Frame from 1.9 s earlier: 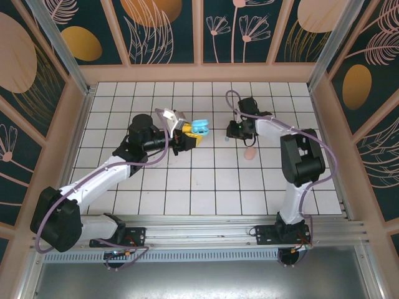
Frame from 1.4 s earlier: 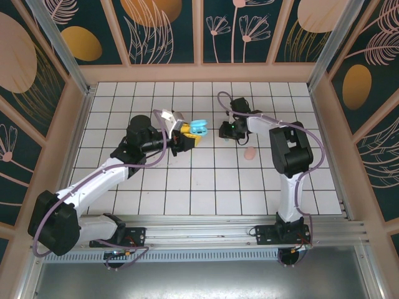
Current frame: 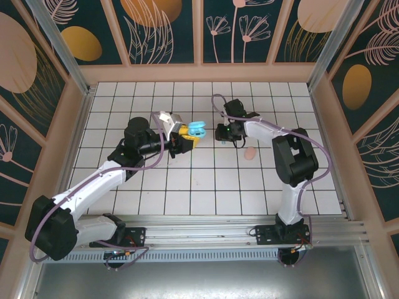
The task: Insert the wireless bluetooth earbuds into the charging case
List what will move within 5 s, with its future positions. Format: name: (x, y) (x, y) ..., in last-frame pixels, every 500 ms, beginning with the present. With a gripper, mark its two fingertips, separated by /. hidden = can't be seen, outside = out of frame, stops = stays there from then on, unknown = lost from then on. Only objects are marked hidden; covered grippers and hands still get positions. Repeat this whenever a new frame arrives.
small blue earbud: (223, 141) hidden (219, 147) (217, 154) (219, 161) stops
robot's right gripper: (218, 137)/(222, 137) (221, 141)/(225, 140) (218, 143)/(221, 142) (215, 150)/(216, 149) (215, 159)/(218, 158) (222, 148)/(227, 147) (210, 138)/(214, 136) (200, 127)/(204, 125) (202, 121)/(207, 119) (219, 118)/(224, 118) (227, 146)/(232, 147)

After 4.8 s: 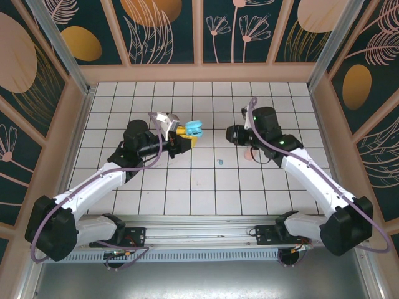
small blue earbud: (221, 162) (221, 162) (221, 162) (217, 161) (210, 160) hidden hidden hidden hidden (228, 155) (227, 156)
robot's right gripper: (227, 132)/(232, 132) (233, 159)/(236, 159) (231, 162)/(233, 163) (219, 162)/(221, 162) (211, 160)/(213, 160) (206, 151)/(211, 150) (206, 158)/(211, 155) (207, 163)/(212, 159) (209, 161)/(211, 160) (225, 152)/(227, 152) (223, 150)/(228, 150)

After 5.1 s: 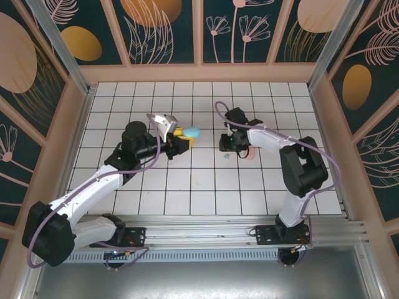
robot's right gripper: (223, 148)/(229, 148) (225, 152)/(231, 153) (224, 154)/(230, 155) (225, 155)/(228, 156) (225, 151)/(226, 151) (207, 136)/(208, 135) (200, 133)/(201, 133) (200, 130)/(201, 130) (199, 126)/(200, 126) (200, 126)/(201, 126) (197, 129)/(198, 129)

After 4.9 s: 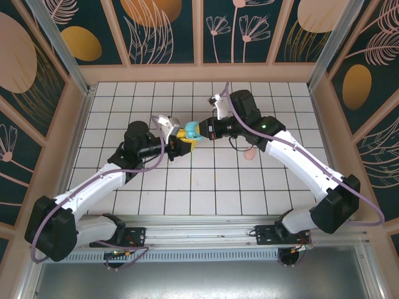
light blue charging case: (194, 131) (194, 131) (194, 131) (193, 130) (193, 130) (193, 129) (193, 132) (193, 132) (188, 134) (181, 137) (175, 140)
robot's left gripper: (192, 135)/(196, 141) (192, 134)/(196, 140) (192, 135)/(195, 141) (192, 134)/(196, 140) (192, 134)/(196, 140) (192, 133)/(195, 139) (192, 132)/(195, 139) (191, 132)/(195, 138) (185, 133)/(189, 138) (173, 136)/(178, 141) (170, 140)/(176, 146)
robot's right gripper: (198, 129)/(198, 129) (196, 130)/(196, 130) (196, 131)/(198, 131) (195, 131)/(199, 130) (194, 130)/(200, 129) (195, 128)/(201, 126) (202, 120)/(208, 118) (204, 119)/(210, 117) (207, 112)/(213, 112) (171, 116)/(177, 117) (162, 122)/(167, 122)

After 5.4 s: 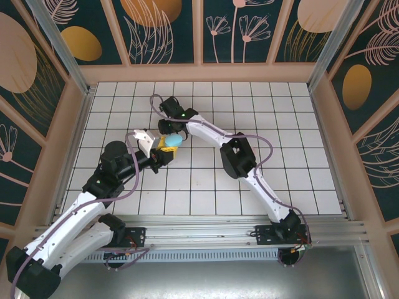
light blue charging case: (173, 141) (173, 141) (173, 141) (174, 140) (179, 138) (180, 137) stops
small blue earbud: hidden hidden hidden hidden hidden (223, 156) (223, 156) hidden hidden hidden (217, 149)
robot's left gripper: (170, 141)/(176, 146) (169, 141)/(175, 147) (170, 141)/(175, 147) (171, 140)/(176, 145) (177, 138)/(182, 143) (177, 138)/(182, 143) (177, 138)/(182, 143) (178, 138)/(183, 143) (177, 137)/(182, 142) (177, 136)/(182, 142) (180, 138)/(185, 143)
robot's right gripper: (163, 128)/(169, 127) (166, 134)/(172, 131) (168, 134)/(170, 133) (198, 144)/(200, 143) (218, 157)/(223, 155) (221, 148)/(226, 146) (232, 162)/(234, 162) (226, 160)/(227, 160) (215, 154)/(216, 154) (212, 145)/(213, 145) (213, 129)/(217, 128)

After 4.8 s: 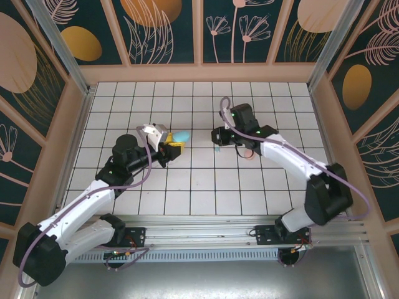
light blue charging case: (181, 137) (185, 136) (186, 135) (186, 135) (185, 133) (185, 130) (188, 135) (187, 133) (187, 131) stops
robot's left gripper: (178, 137)/(183, 142) (183, 137)/(188, 142) (184, 137)/(188, 142) (185, 135)/(189, 141) (183, 134)/(188, 139) (185, 134)/(189, 139) stops
robot's right gripper: (213, 136)/(215, 136) (195, 134)/(196, 133) (191, 134)/(191, 134) (191, 139)/(191, 139) (190, 136)/(190, 136) (194, 124)/(194, 124) (198, 125)/(198, 125) (199, 134)/(199, 134) (191, 134)/(191, 134) (190, 125)/(190, 125) (191, 126)/(191, 126)

